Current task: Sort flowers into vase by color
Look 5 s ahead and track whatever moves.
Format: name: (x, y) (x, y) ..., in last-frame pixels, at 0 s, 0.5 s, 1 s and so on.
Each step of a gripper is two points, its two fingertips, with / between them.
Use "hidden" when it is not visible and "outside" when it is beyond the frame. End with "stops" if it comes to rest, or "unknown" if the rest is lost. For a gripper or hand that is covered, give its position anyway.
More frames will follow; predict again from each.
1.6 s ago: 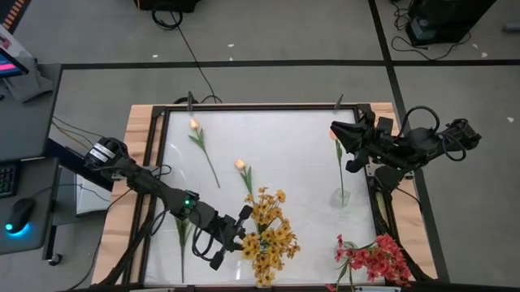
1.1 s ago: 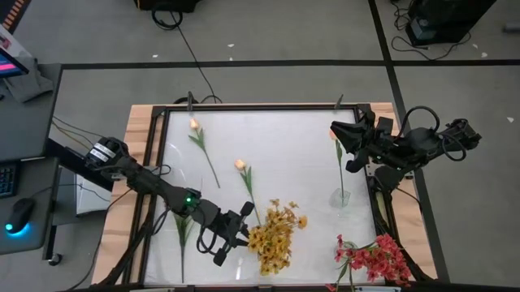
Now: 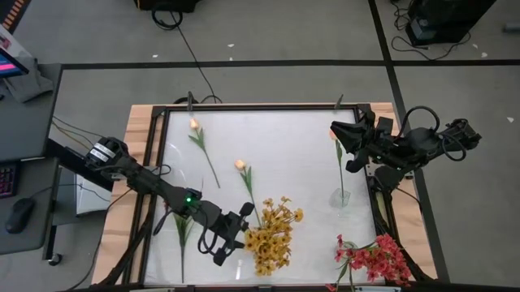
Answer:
robot's left gripper: (261, 246)/(258, 251) (262, 240)/(259, 246) (260, 240)/(258, 246) (260, 234)/(254, 245) (250, 226)/(245, 237) (235, 212)/(230, 223) (217, 194)/(217, 205) (213, 184)/(218, 191) (212, 187)/(219, 190) (198, 196)/(206, 200) (187, 211)/(195, 215)

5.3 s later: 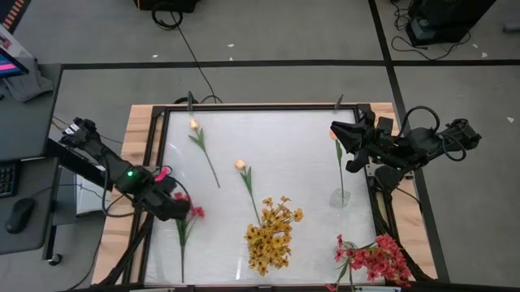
red flower bunch: (184, 222) (184, 222) (184, 222) (183, 222) (182, 221) (181, 220) (182, 206) (186, 172) (189, 139) (174, 110) (197, 87)
robot's left gripper: (168, 213)/(177, 216) (167, 219)/(178, 219) (173, 225)/(184, 225) (177, 234)/(188, 234) (176, 235)/(184, 236) (180, 235)/(183, 236) (173, 229)/(173, 229) (188, 199)/(188, 199) (199, 158)/(199, 159) (188, 128)/(188, 129) (213, 118)/(213, 119)
robot's right gripper: (331, 126)/(333, 123) (331, 126)/(333, 123) (331, 126)/(333, 123) (331, 126)/(333, 123) (331, 126)/(333, 123) (331, 126)/(333, 123) (331, 126)/(333, 123) (332, 126)/(333, 122) (339, 116)/(339, 115) (354, 99)/(354, 96) (312, 95)/(313, 91)

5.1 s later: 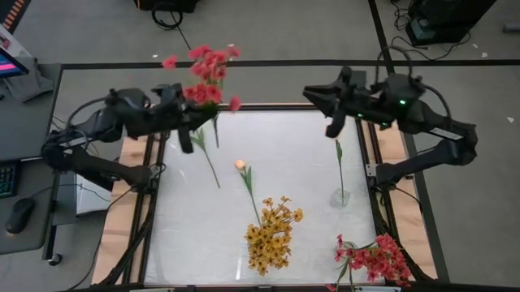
red flower bunch: (206, 84) (236, 81) (243, 82) (245, 84) (244, 86) (240, 79) (242, 84) (244, 86) stops
robot's left gripper: (218, 112)/(218, 113) (245, 104)/(245, 105) (252, 110)/(252, 111) (253, 113)/(253, 113) (251, 115)/(251, 116) (246, 105)/(246, 106) (248, 110)/(248, 111) (249, 116)/(249, 116) stops
robot's right gripper: (305, 92)/(306, 88) (275, 92)/(276, 88) (261, 99)/(261, 96) (254, 104)/(254, 99) (255, 110)/(256, 100) (262, 110)/(261, 100) (253, 109)/(253, 100) (252, 109)/(252, 99) (245, 113)/(245, 104) (246, 108)/(246, 102) (246, 107)/(246, 106)

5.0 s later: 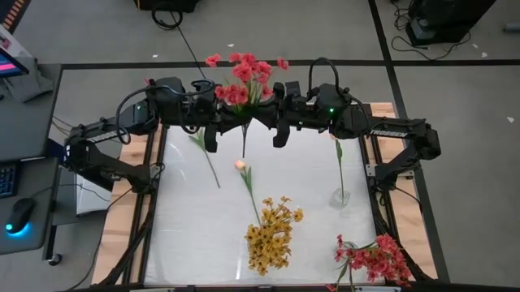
red flower bunch: (245, 88) (250, 83) (285, 90) (321, 98) (348, 108) (366, 122) (372, 136) (378, 151) (423, 171) (441, 182) (458, 187)
robot's left gripper: (249, 117)/(249, 119) (243, 108)/(244, 118) (227, 113)/(230, 123) stops
robot's right gripper: (246, 107)/(246, 106) (252, 99)/(252, 98) (290, 93)/(290, 92) (324, 113)/(324, 112) (350, 130)/(349, 128) (367, 138)/(367, 136) (369, 156)/(368, 154) (365, 165)/(364, 163) (415, 180)/(413, 178) (428, 192)/(426, 191) (447, 194)/(444, 193)

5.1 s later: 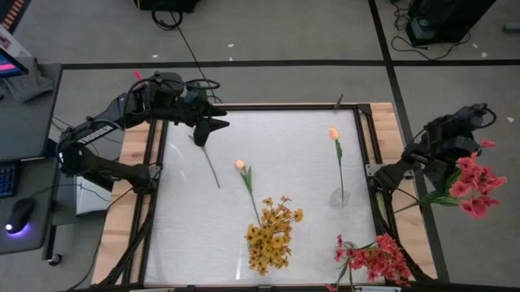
red flower bunch: (461, 187) (466, 189) (464, 197) (453, 205) (432, 213) (421, 216) (414, 218) (408, 221) (404, 221) (397, 222) (392, 227)
robot's right gripper: (445, 195)/(444, 194) (452, 197)/(450, 197) (457, 201)/(456, 201) (442, 212)/(441, 211) (418, 220)/(416, 219) (404, 222)/(402, 221) (400, 222)/(398, 222) (397, 226)/(396, 225) (392, 227)/(390, 226) (386, 229)/(384, 229) (383, 232)/(381, 231)

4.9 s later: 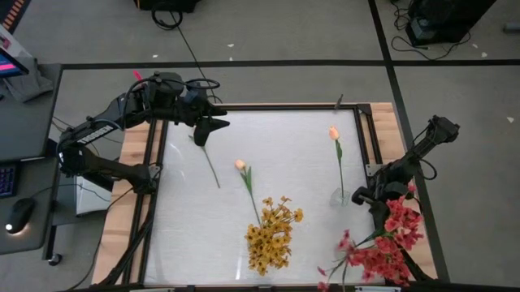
red flower bunch: (394, 226) (386, 231) (378, 235) (370, 239) (366, 239) (366, 235) (366, 234) stops
robot's right gripper: (383, 231)/(381, 231) (378, 235)/(376, 235) (370, 238)/(369, 237) (362, 241)/(361, 240) (361, 243)/(359, 242) (362, 244)/(356, 241) (363, 245)/(351, 239) (365, 244)/(348, 236) (369, 243)/(346, 233) (372, 240)/(349, 229) (374, 235)/(352, 223)

